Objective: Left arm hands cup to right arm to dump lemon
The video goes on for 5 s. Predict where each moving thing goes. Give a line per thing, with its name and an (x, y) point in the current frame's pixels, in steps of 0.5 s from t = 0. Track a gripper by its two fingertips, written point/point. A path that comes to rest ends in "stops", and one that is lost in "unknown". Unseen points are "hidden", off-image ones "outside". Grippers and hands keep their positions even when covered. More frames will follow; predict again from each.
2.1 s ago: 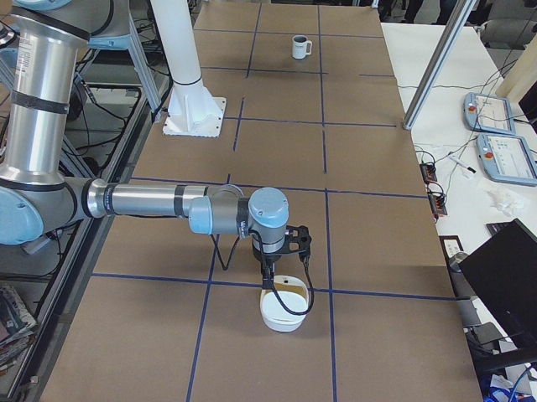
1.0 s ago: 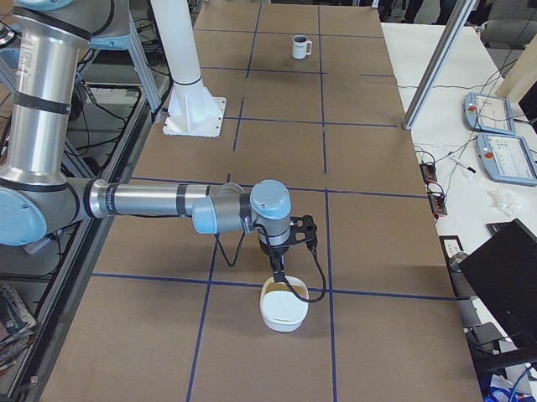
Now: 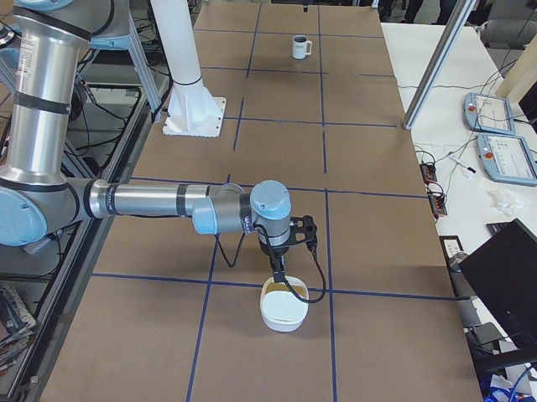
white mug: (300, 47) (300, 47) (300, 47) (300, 47) (300, 48) (300, 48) (307, 48) (315, 47) (323, 50) (332, 60) (338, 68)
robot's left gripper: (304, 19)/(304, 27) (303, 30)/(304, 37) (301, 35)/(301, 43) (300, 38)/(300, 45) (300, 42)/(300, 47) (300, 45)/(300, 45) (304, 42)/(304, 42) (314, 41)/(314, 41) (322, 45)/(322, 45) (331, 54)/(331, 55) (336, 62)/(337, 62)
robot's right gripper: (275, 248)/(279, 276) (275, 248)/(279, 277) (275, 248)/(279, 277) (275, 248)/(279, 277) (275, 249)/(279, 277) (275, 248)/(279, 277) (278, 242)/(284, 270) (298, 219)/(307, 245) (333, 181)/(347, 200) (340, 149)/(351, 165) (327, 111)/(333, 125)

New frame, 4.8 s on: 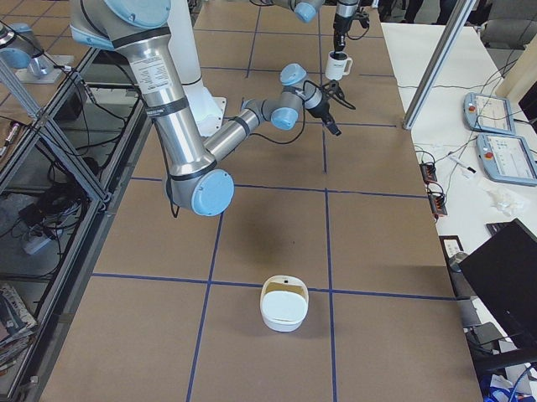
white mug: (337, 66) (339, 70) (338, 72) (337, 74) (333, 77) (328, 80) (323, 83) (321, 82) (319, 81) stops
robot's left gripper: (335, 59)/(335, 60) (338, 63)/(338, 64) (338, 64)/(338, 65) (335, 68)/(335, 69) (330, 72)/(331, 73) (324, 76)/(325, 77) (322, 77)/(322, 77) (320, 75)/(320, 76) (318, 75)/(319, 75) (316, 76)/(316, 76) (313, 75)/(313, 76)
robot's right gripper: (332, 124)/(340, 138) (317, 96)/(323, 109) (308, 84)/(313, 95) stops

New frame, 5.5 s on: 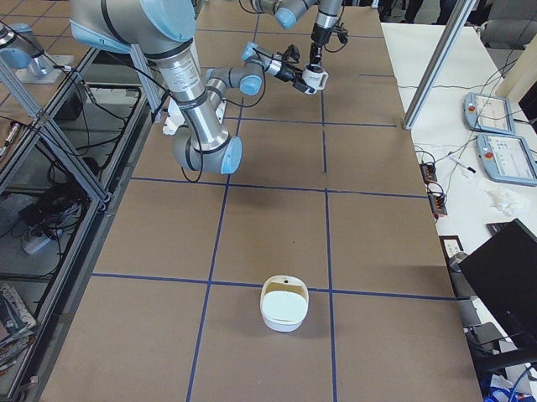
white mug: (314, 80) (313, 79) (313, 79) (311, 82) (310, 84) (308, 92) (305, 124) (302, 156) (299, 189) (297, 226) (297, 250)
yellow-green lemon: hidden hidden hidden hidden hidden hidden hidden hidden (297, 190) (295, 225) (294, 247)
robot's left gripper: (310, 73)/(310, 73) (310, 73)/(310, 74) (308, 69)/(309, 73) (313, 50)/(317, 58) (322, 35)/(325, 42) (328, 15)/(327, 23) (324, 9)/(321, 17) stops
robot's right gripper: (311, 82)/(314, 92) (311, 82)/(314, 91) (311, 82)/(313, 91) (309, 85)/(312, 94) (306, 85)/(309, 95) (306, 91)/(309, 103) (305, 112)/(307, 126) (301, 148)/(302, 167) (302, 193)/(301, 216) (303, 225)/(298, 250) (303, 235)/(296, 255)

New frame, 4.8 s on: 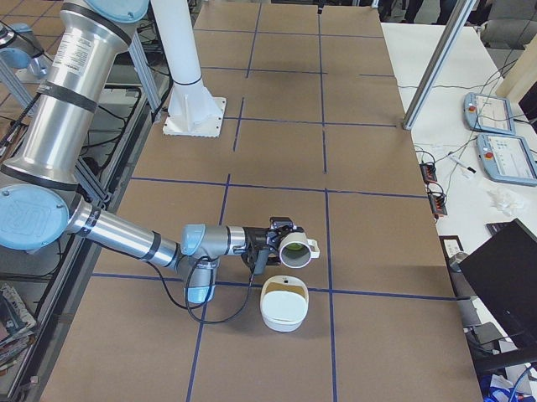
white mug: (296, 250) (298, 251) (298, 254) (296, 258) (295, 262) (295, 261) (299, 255) (303, 248) (313, 227) (324, 204) (334, 182)
robot's right gripper: (304, 231)/(296, 253) (306, 238)/(298, 253) (313, 238)/(303, 244) (312, 248)/(302, 244) (307, 257)/(298, 249) (306, 257)/(297, 248) (306, 252)/(296, 247) (314, 238)/(304, 243) (328, 208)/(317, 222) (335, 184)/(323, 206) (337, 174)/(331, 197)

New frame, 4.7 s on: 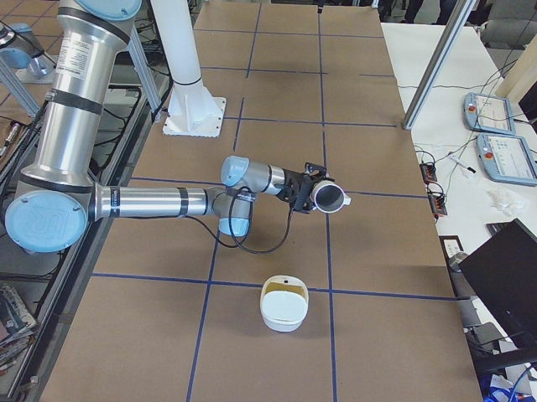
white mug: (328, 196) (337, 174) (341, 149) (335, 116) (331, 95) (327, 83) (324, 78) (322, 77) stops
robot's left gripper: (321, 8)/(319, 17) (321, 8)/(319, 17) (323, 9)/(321, 18) (324, 17)/(322, 25) (323, 28)/(323, 37) (325, 38)/(325, 46) (327, 43)/(329, 52) (324, 51)/(326, 59) (320, 55)/(323, 64) (316, 60)/(319, 69) (316, 62)/(318, 71)
robot's right gripper: (334, 182)/(324, 205) (340, 167)/(337, 189) (335, 137)/(338, 152) (329, 112)/(332, 123) (328, 99)/(332, 108) (326, 87)/(329, 95) (324, 81)/(326, 89) (322, 78)/(324, 87) stops

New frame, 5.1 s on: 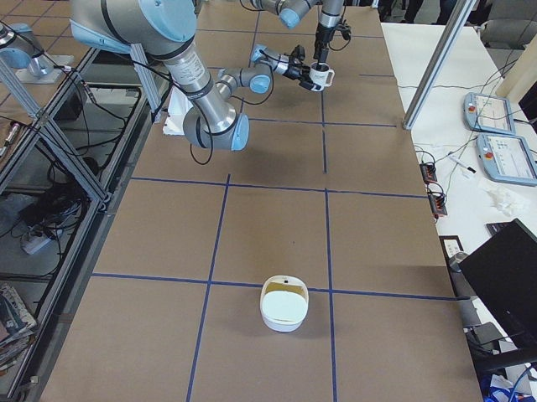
robot's right gripper: (319, 79)/(320, 89) (318, 79)/(319, 89) (317, 80)/(319, 89) (317, 80)/(319, 89) (317, 79)/(319, 89) (317, 80)/(319, 90) (317, 81)/(319, 89) (317, 81)/(319, 89) (316, 85)/(318, 94) (312, 90)/(315, 99) (310, 90)/(312, 99)

